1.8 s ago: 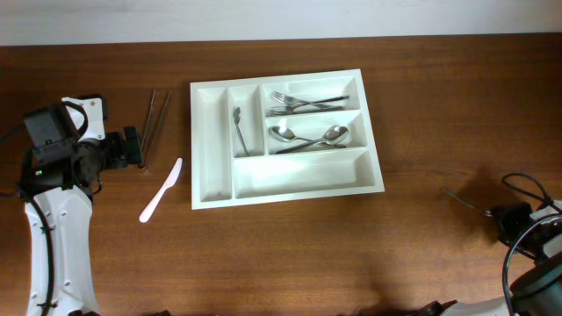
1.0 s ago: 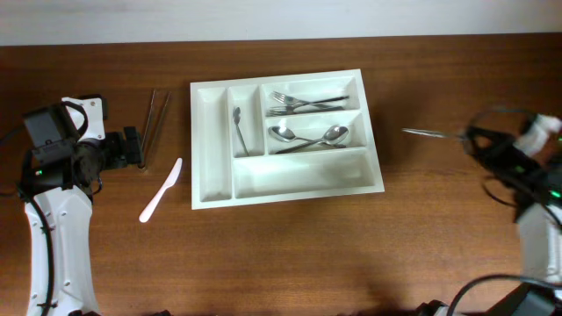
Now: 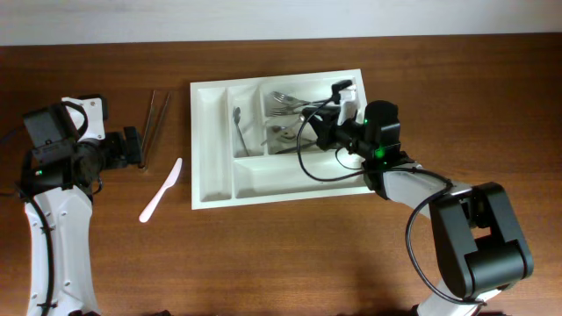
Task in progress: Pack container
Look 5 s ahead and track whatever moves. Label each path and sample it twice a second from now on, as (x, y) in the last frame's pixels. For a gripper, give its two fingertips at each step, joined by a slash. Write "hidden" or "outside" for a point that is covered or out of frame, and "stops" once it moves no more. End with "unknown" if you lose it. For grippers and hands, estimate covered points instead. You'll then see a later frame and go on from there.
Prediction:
small metal teaspoon: (282, 131) (266, 127) (258, 139) (256, 138) (254, 136) stops
robot's right gripper: (306, 110)/(306, 110) (284, 104)/(284, 104) (275, 116)/(275, 116) (250, 136)/(276, 118) (252, 110)/(279, 95) (276, 114)/(280, 113) (271, 116)/(271, 116) (274, 116)/(274, 116) (264, 106)/(264, 106) (285, 111)/(285, 111) (276, 113)/(276, 113)

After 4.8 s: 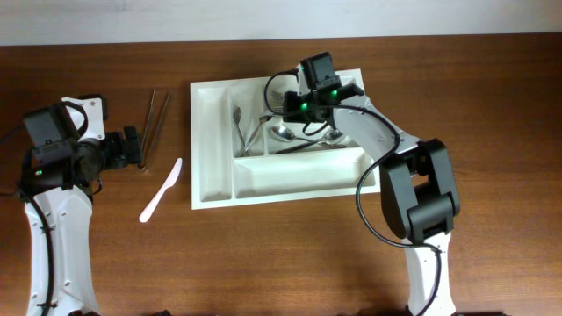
metal tongs: (154, 130) (154, 130) (154, 130) (154, 130) (154, 130) (154, 130) (154, 130) (154, 130) (154, 130) (153, 125) (156, 116)
robot's left gripper: (92, 144)/(138, 138) (92, 144)/(138, 138) (92, 144)/(138, 138) (92, 144)/(138, 137) (114, 160)/(155, 151) (101, 161)/(147, 157) (126, 142)/(157, 151) (131, 145)/(155, 153) (133, 142)/(156, 150) (144, 154)/(147, 155) (142, 137)/(146, 138)
robot's right gripper: (284, 111)/(284, 111) (264, 112)/(264, 112) (251, 105)/(251, 105) (409, 47)/(409, 47) (538, 98)/outside (531, 96)/outside (531, 96)/outside (530, 96)/outside stops

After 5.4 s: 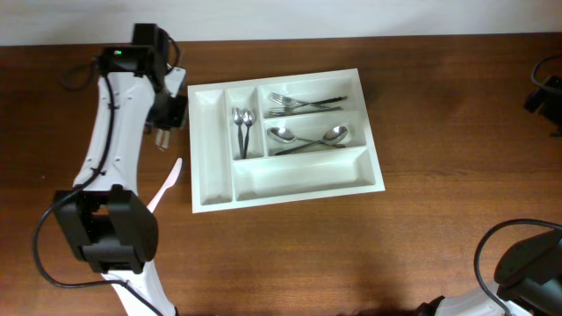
metal tongs: (168, 107) (195, 118) (207, 141) (213, 154) stops
white plastic knife: (162, 190) (162, 190) (162, 190) (162, 190) (162, 190) (162, 190) (163, 191) (165, 192) (161, 184) (162, 144) hidden
robot's left gripper: (168, 126)/(173, 127) (195, 144)/(200, 143) (208, 167)/(229, 166) (164, 140)/(191, 144) (158, 161)/(181, 170) (156, 189)/(175, 195) (157, 200)/(168, 205) (164, 197)/(166, 199) (161, 193)/(164, 194) (149, 155)/(152, 157) (233, 118)/(236, 121)

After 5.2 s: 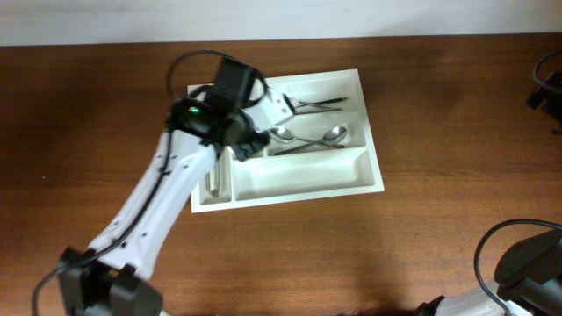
robot's left gripper: (259, 130)/(261, 133) (287, 167)/(288, 171) (262, 101)/(282, 141) (95, 83)/(155, 103) (11, 139)/(85, 131) (29, 142)/(97, 136) stops
robot's right gripper: (531, 95)/outside (530, 97)/outside (517, 101)/(552, 128) (439, 62)/(493, 60) (471, 151)/(549, 133) (471, 158)/(549, 141) (471, 158)/(549, 141) (470, 160)/(547, 143) (429, 180)/(495, 161) (385, 213)/(432, 199) (382, 214)/(427, 202)

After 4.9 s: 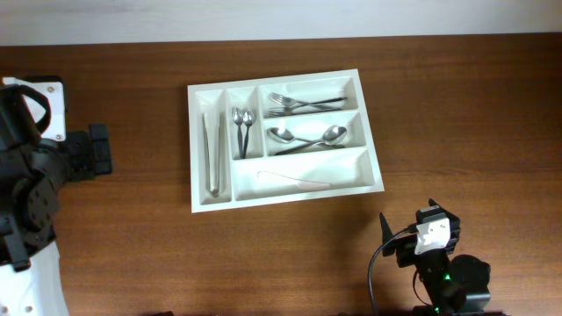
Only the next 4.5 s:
robot's left gripper: (29, 143)/(97, 136) (29, 143)/(97, 136) (29, 143)/(98, 136) (30, 145)/(99, 139) (79, 167)/(144, 164) (132, 200)/(183, 202) (139, 204)/(188, 205) stops

